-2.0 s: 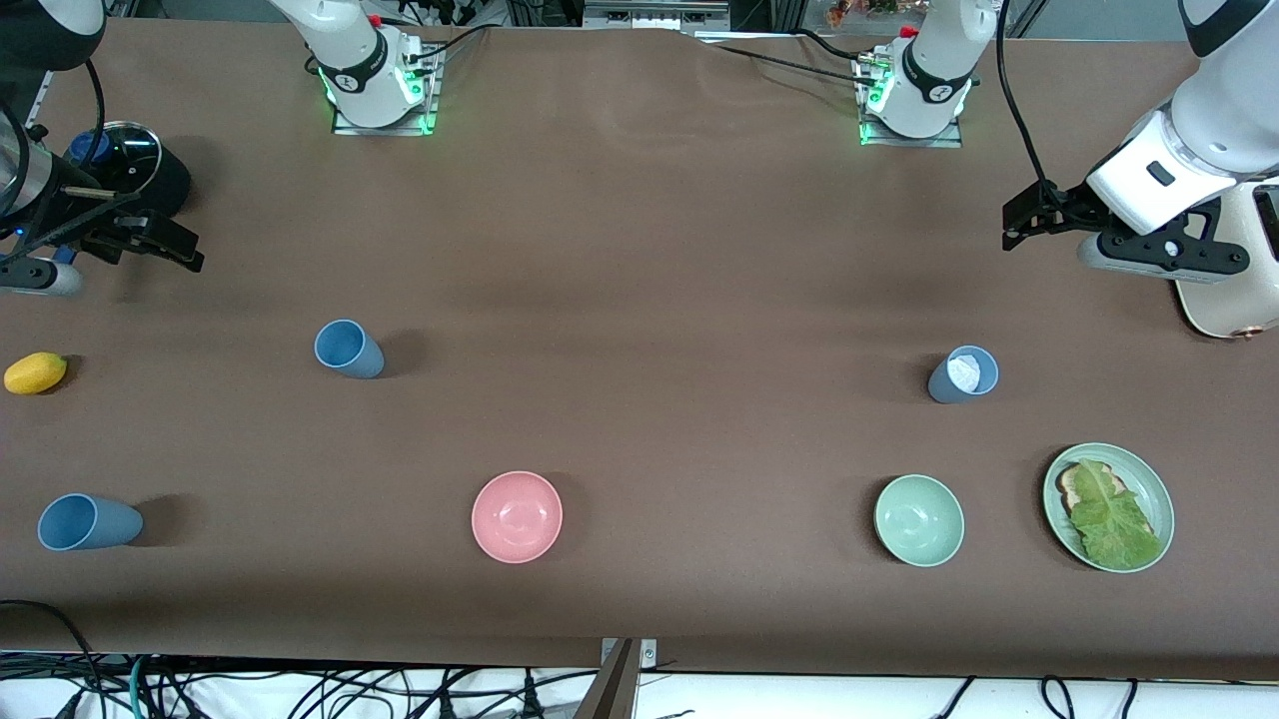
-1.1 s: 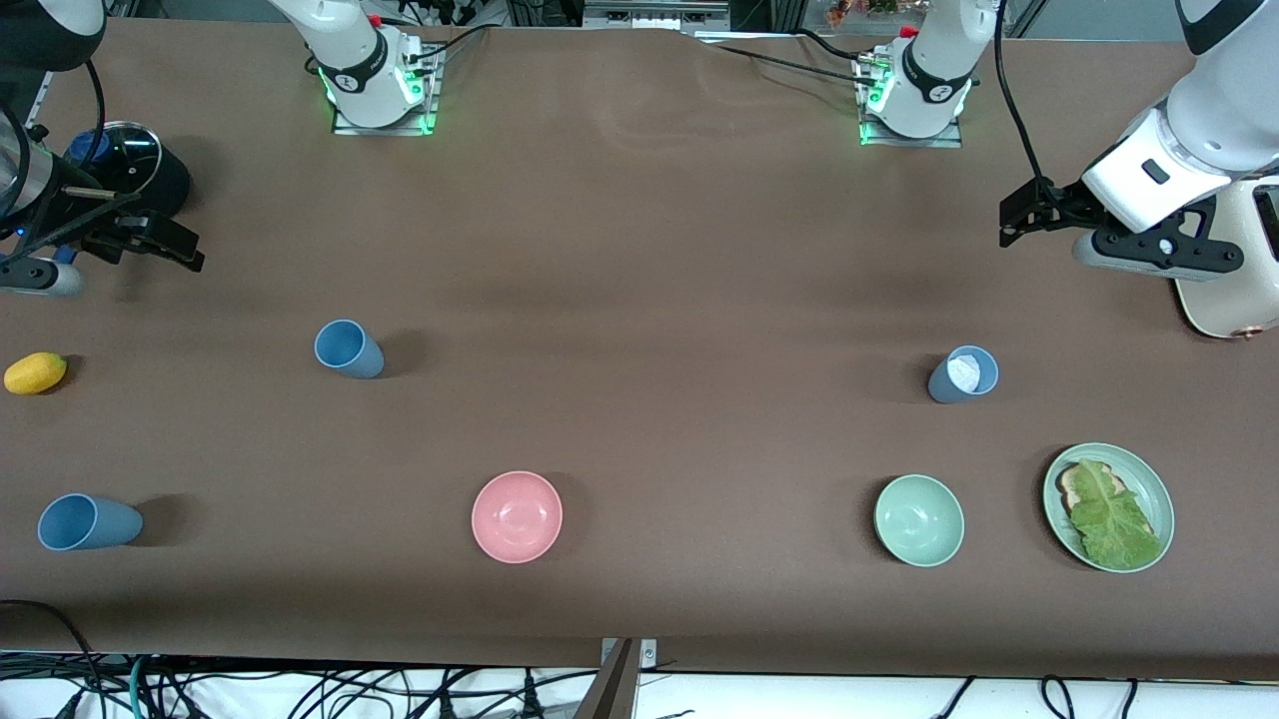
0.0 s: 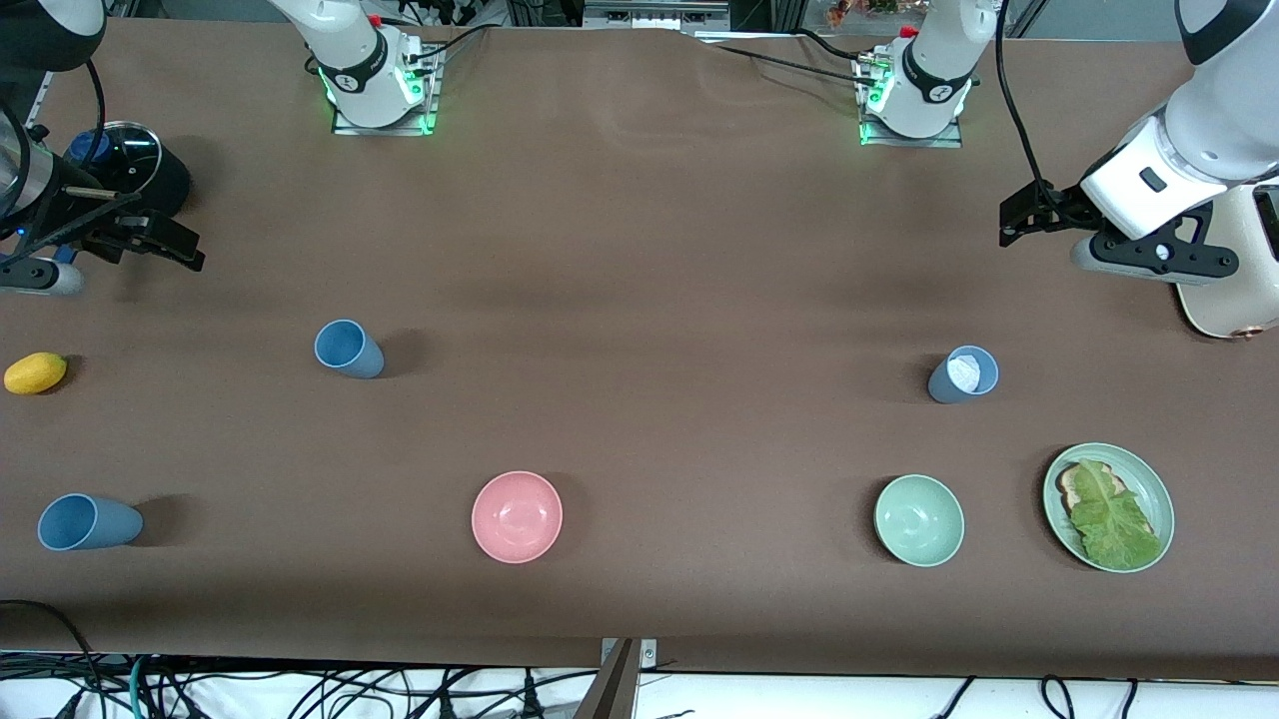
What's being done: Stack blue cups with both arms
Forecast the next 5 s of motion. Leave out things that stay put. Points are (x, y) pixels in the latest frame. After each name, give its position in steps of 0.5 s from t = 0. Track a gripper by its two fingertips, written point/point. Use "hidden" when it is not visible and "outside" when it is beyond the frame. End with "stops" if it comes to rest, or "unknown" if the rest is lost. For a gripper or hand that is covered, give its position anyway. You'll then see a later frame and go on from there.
blue cup: (348, 350) (348, 350) (348, 350) (348, 350) (348, 350) (348, 350) (348, 350) (349, 350) (359, 343) (371, 336) (411, 324)
blue cup with white inside: (963, 373) (963, 373) (963, 373) (963, 373) (939, 371) (905, 368) (846, 358) (717, 327) (687, 325) (680, 329) (675, 332)
robot's left gripper: (1005, 239)/(1081, 250) (1017, 264)/(1089, 271) (1016, 334)/(1078, 336) (977, 366)/(1033, 370) (975, 365)/(998, 367) (979, 371)/(982, 371) (871, 351)/(874, 352) (731, 314)/(734, 314) (695, 326)/(702, 326) (688, 322)/(735, 322) (812, 300)/(879, 311)
robot's right gripper: (123, 257)/(198, 264) (123, 257)/(198, 264) (124, 257)/(198, 264) (124, 257)/(199, 264) (133, 263)/(206, 269) (183, 273)/(250, 278) (245, 321)/(303, 325) (283, 338)/(336, 341) (309, 339)/(331, 342) (317, 334)/(319, 335) (374, 318)/(377, 319)

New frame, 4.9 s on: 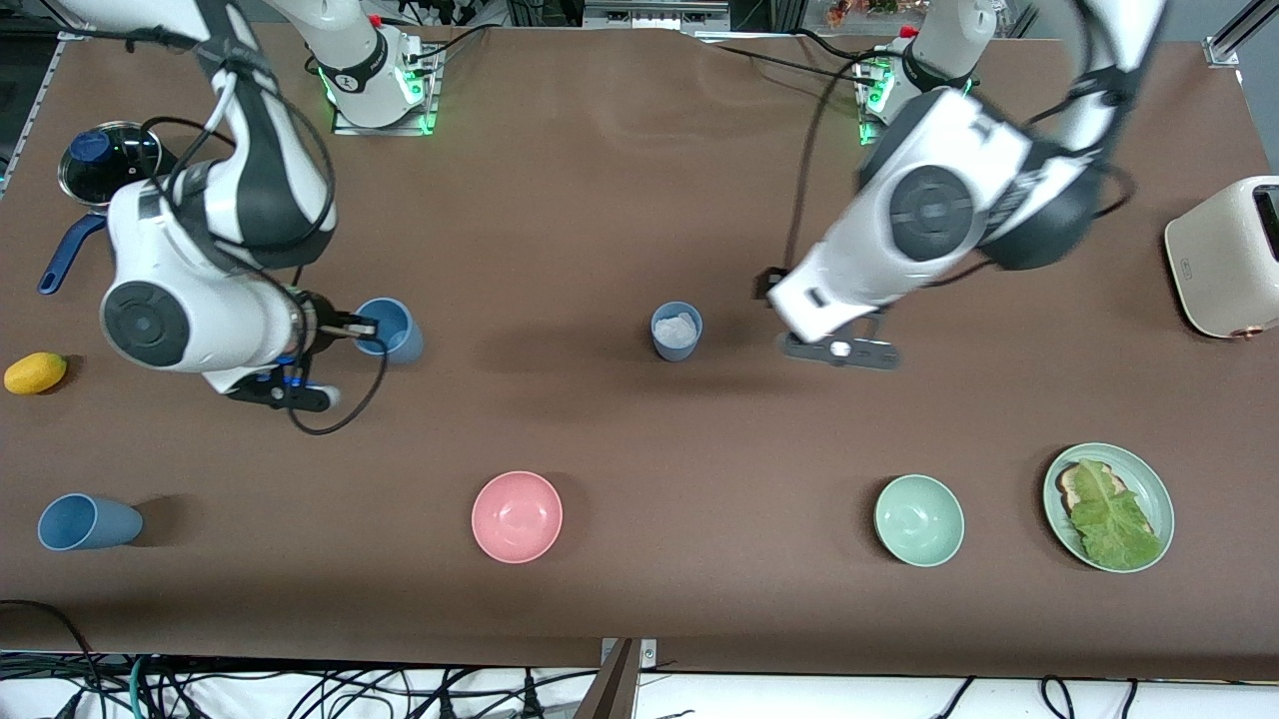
blue cup: (388, 330) (485, 306) (620, 306) (639, 301) (658, 296) (674, 292) (676, 299) (679, 306) (680, 312) (676, 312) (675, 323)
robot's left gripper: (772, 299)/(838, 308) (922, 287)/(996, 298) (1004, 272)/(1085, 278) (1015, 271)/(1097, 275) (1013, 267)/(1093, 271) (1001, 261)/(1079, 267) stops
robot's right gripper: (355, 324)/(358, 324) (457, 295)/(460, 296) (595, 291)/(597, 292) (652, 293)/(654, 294) (658, 279)/(661, 281) (648, 276)/(651, 277) (650, 283)/(652, 284) (655, 290)/(657, 291) (658, 299)/(661, 300) (651, 299)/(654, 300) (648, 297)/(654, 299)

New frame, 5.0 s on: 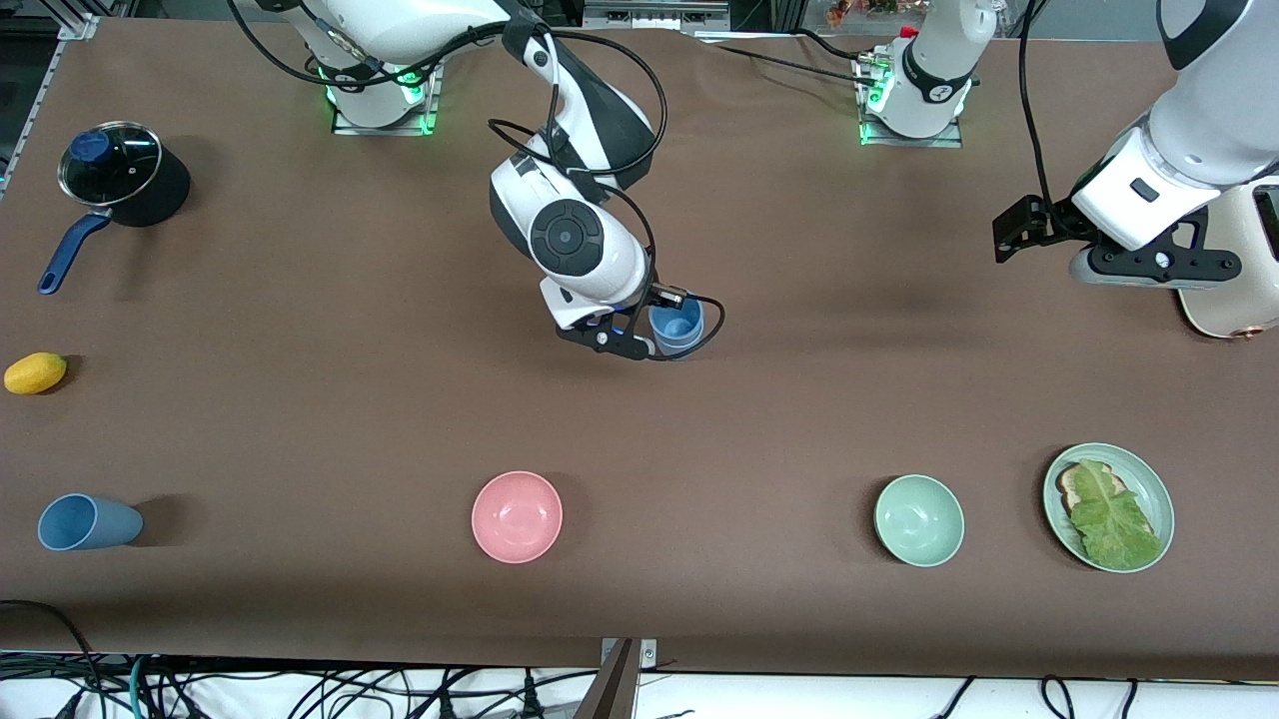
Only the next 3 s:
robot's left gripper: (1001, 254)/(1079, 259) (1001, 254)/(1079, 259) (1000, 253)/(1077, 258) (975, 247)/(1053, 256) (965, 244)/(1043, 254) (960, 237)/(1040, 249) (973, 237)/(1054, 248)
robot's right gripper: (647, 297)/(655, 299) (611, 307)/(657, 321) (441, 312)/(504, 327) (283, 337)/(347, 345) (186, 287)/(256, 294) (152, 218)/(223, 226) (153, 226)/(224, 235)

